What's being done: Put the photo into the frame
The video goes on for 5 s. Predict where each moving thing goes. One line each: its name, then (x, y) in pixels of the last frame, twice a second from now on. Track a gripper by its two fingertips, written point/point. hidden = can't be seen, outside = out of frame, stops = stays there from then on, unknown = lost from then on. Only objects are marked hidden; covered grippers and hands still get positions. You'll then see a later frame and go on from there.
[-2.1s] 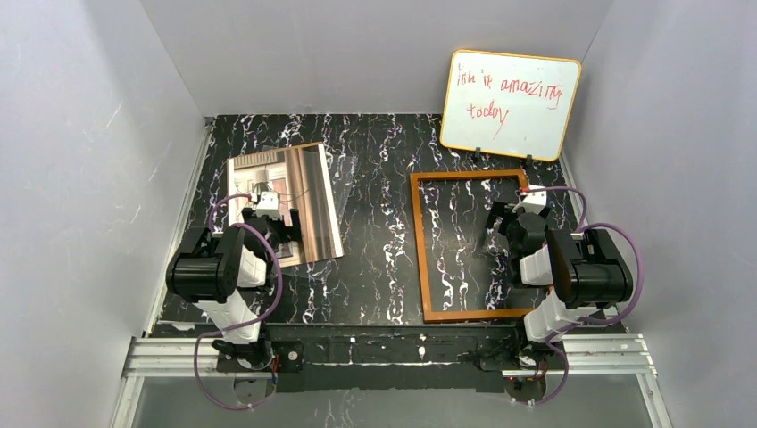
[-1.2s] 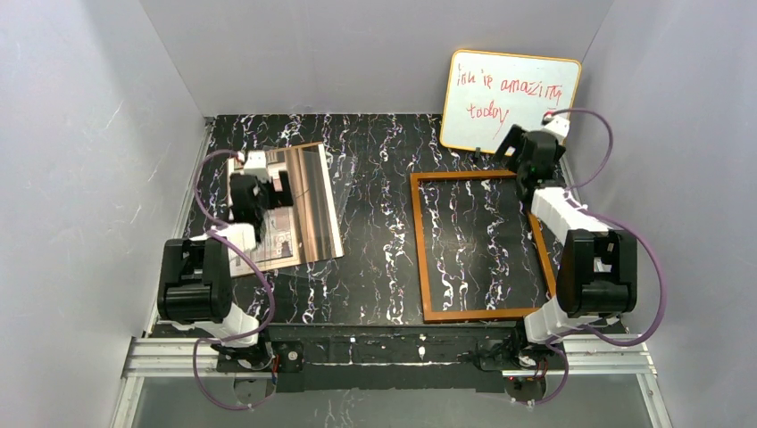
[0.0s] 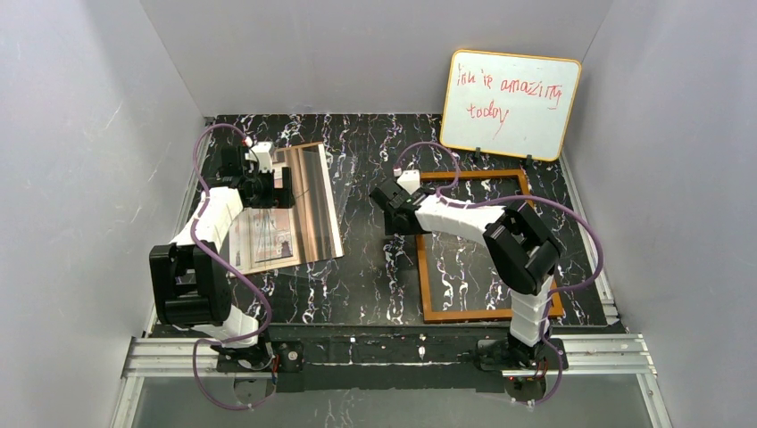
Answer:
wooden picture frame: (480, 242) (479, 243) (462, 243) (396, 206) (362, 194) (368, 195) (385, 193) (405, 189) (420, 190) (421, 197) (416, 209)
robot's left gripper: (266, 203)/(296, 202) (270, 207)/(298, 207) (274, 209)/(302, 210) (279, 191)/(306, 190) (281, 180)/(308, 177) (296, 164)/(324, 162) (340, 141)/(370, 145) (348, 145)/(378, 150) (334, 189)/(362, 197) (327, 205)/(354, 217) (314, 214)/(341, 229)
robot's right gripper: (398, 229)/(423, 228) (415, 244)/(435, 244) (401, 239)/(410, 239) (343, 190)/(351, 192) (331, 166)/(337, 170) (342, 162)/(345, 168) (364, 146)/(379, 165) (393, 160)/(415, 168) (425, 174)/(451, 176) (453, 198)/(463, 199) (458, 228)/(467, 229)

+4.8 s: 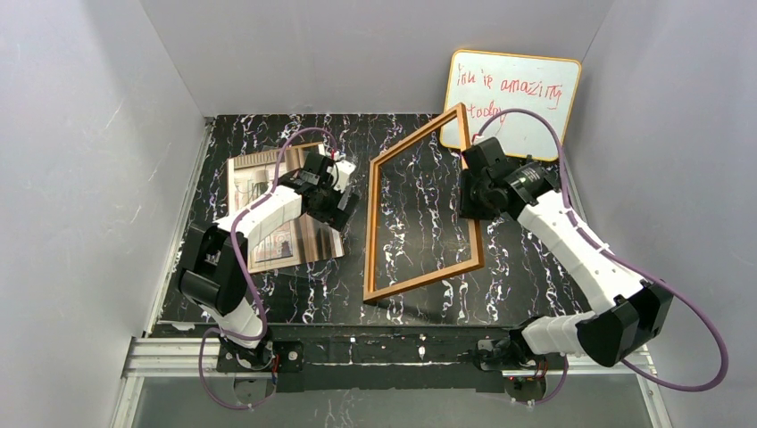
wooden picture frame: (420, 205) (411, 214) (408, 220) (408, 224) (410, 227) (410, 227) (410, 227) (416, 227) stops
robot's left gripper: (318, 212)/(345, 226) (312, 212)/(338, 228) (310, 214)/(337, 229) (309, 215)/(334, 231) (305, 212)/(330, 230) (273, 190)/(303, 202) (213, 211)/(245, 214) (218, 220)/(249, 226) (218, 217)/(248, 225) (217, 211)/(247, 222) (216, 209)/(246, 220)
robot's right gripper: (458, 214)/(468, 215) (461, 240)/(470, 241) (464, 251)/(471, 251) (464, 254)/(475, 253) (456, 238)/(480, 238) (367, 189)/(393, 189) (320, 213)/(343, 214) (330, 210)/(352, 214) (325, 198)/(343, 207) (321, 197)/(334, 206) (310, 188)/(320, 194)

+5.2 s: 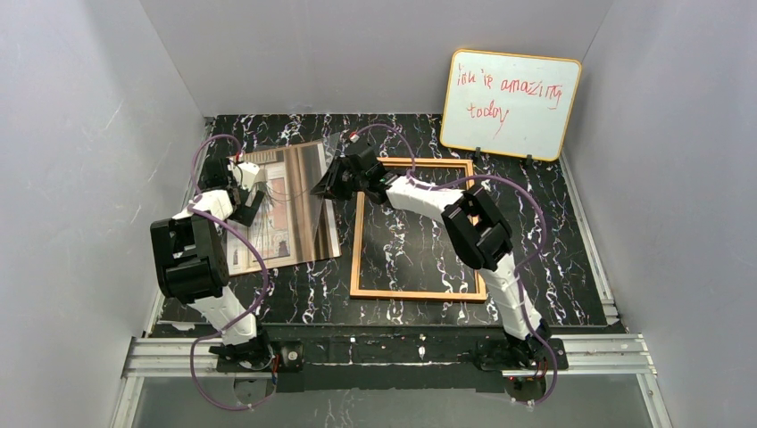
clear plastic sheet: (284, 200) (292, 183) (426, 179) (462, 205) (432, 216) (432, 222) (428, 222) (424, 220) (421, 221) stops
robot's left gripper: (216, 209)/(245, 220) (199, 192)/(232, 197) (242, 197)/(272, 205) (243, 201)/(273, 210) (242, 202)/(272, 211) (242, 204)/(272, 214) (240, 204)/(270, 214) (240, 206)/(269, 217) (240, 208)/(269, 219) (245, 211)/(274, 221) (288, 213)/(314, 226)
robot's right gripper: (312, 192)/(316, 194) (325, 182)/(325, 182) (448, 134)/(448, 134) (459, 163)/(459, 163) (420, 215)/(420, 215) (405, 223)/(405, 223) (395, 222)/(395, 222) (384, 211)/(384, 211) (383, 215)/(384, 215) (344, 207)/(371, 214) (428, 196)/(457, 210)

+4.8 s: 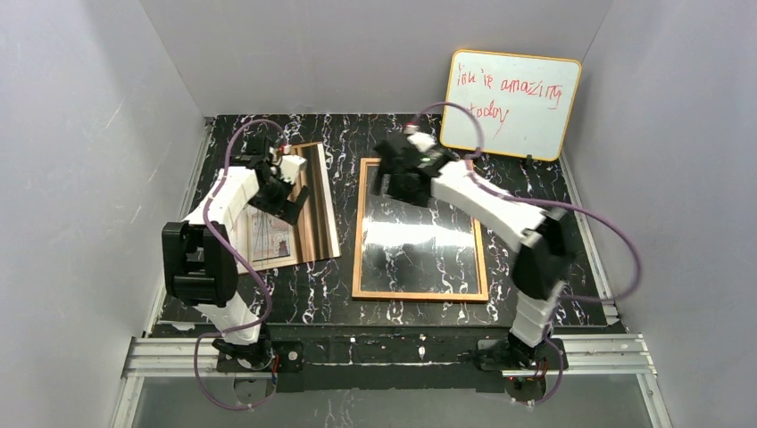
robot's left gripper: (270, 213)/(298, 224) (311, 219)/(336, 233) (324, 213)/(349, 228) (326, 214)/(349, 229) (320, 223)/(343, 239) (319, 222)/(342, 239) (319, 220)/(342, 237) (318, 220)/(341, 237) (305, 215)/(330, 227) stops
robot's right gripper: (380, 192)/(412, 202) (456, 215)/(484, 231) (452, 191)/(476, 205) (434, 156)/(448, 164) (411, 150)/(418, 154) (401, 155)/(406, 158) (398, 164)/(404, 167) (392, 162)/(399, 165) (359, 178)/(363, 179) (370, 197)/(372, 198) (371, 202)/(373, 202)

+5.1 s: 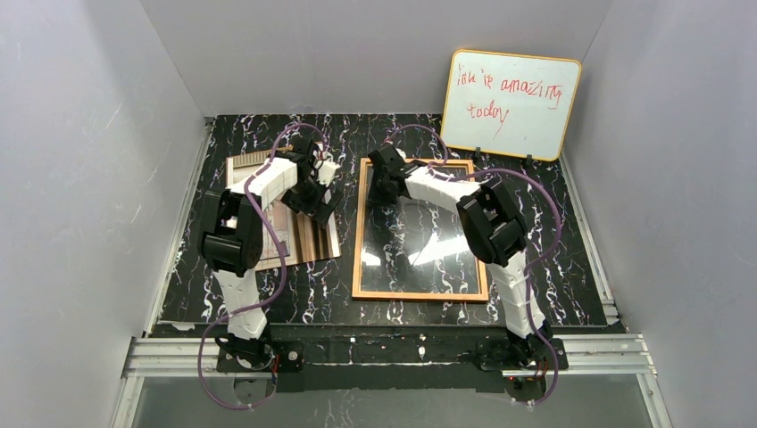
robot's left gripper: (301, 214)/(326, 227) (259, 188)/(287, 196) (215, 223)/(244, 230) (214, 224)/(243, 232) (214, 224)/(242, 232) (217, 224)/(246, 232) (230, 227)/(258, 235) (200, 206)/(231, 209) (203, 207)/(233, 208) (210, 202)/(240, 207) (210, 201)/(240, 207)
robot's right gripper: (369, 202)/(372, 203) (329, 195)/(347, 198) (307, 214)/(328, 217) (308, 220)/(329, 224) (322, 227)/(342, 230) (318, 236)/(338, 240) (316, 245)/(337, 249) (321, 228)/(344, 233) (325, 213)/(347, 220) (321, 206)/(341, 214) (318, 208)/(337, 215)

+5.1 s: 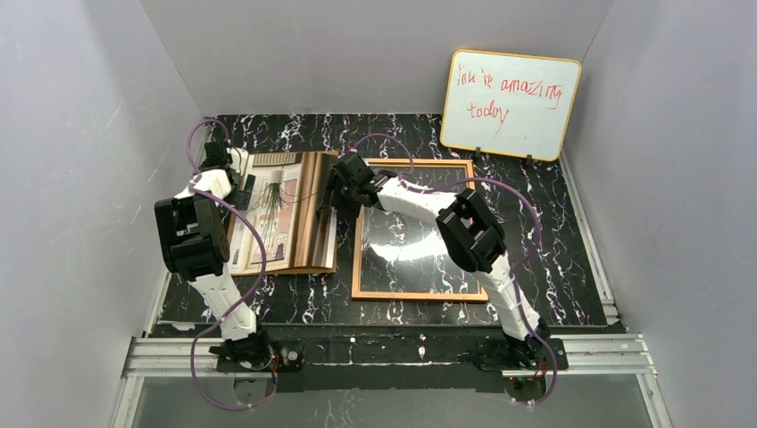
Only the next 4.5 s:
printed photo: (286, 210) (280, 210) (283, 210) (288, 206) (304, 199) (361, 201) (417, 203) (427, 218) (434, 231) (433, 229)
robot's left gripper: (210, 201)/(240, 207) (211, 200)/(240, 207) (211, 200)/(240, 207) (212, 201)/(242, 209) (198, 190)/(230, 195) (216, 214)/(247, 217) stops
robot's right gripper: (317, 208)/(336, 214) (305, 192)/(321, 202) (311, 202)/(323, 208) (325, 209)/(327, 210) (336, 179)/(336, 179) (439, 111)/(439, 111) (386, 187)/(386, 187) (378, 217)/(378, 217) (399, 224)/(399, 224) (400, 218)/(400, 218)

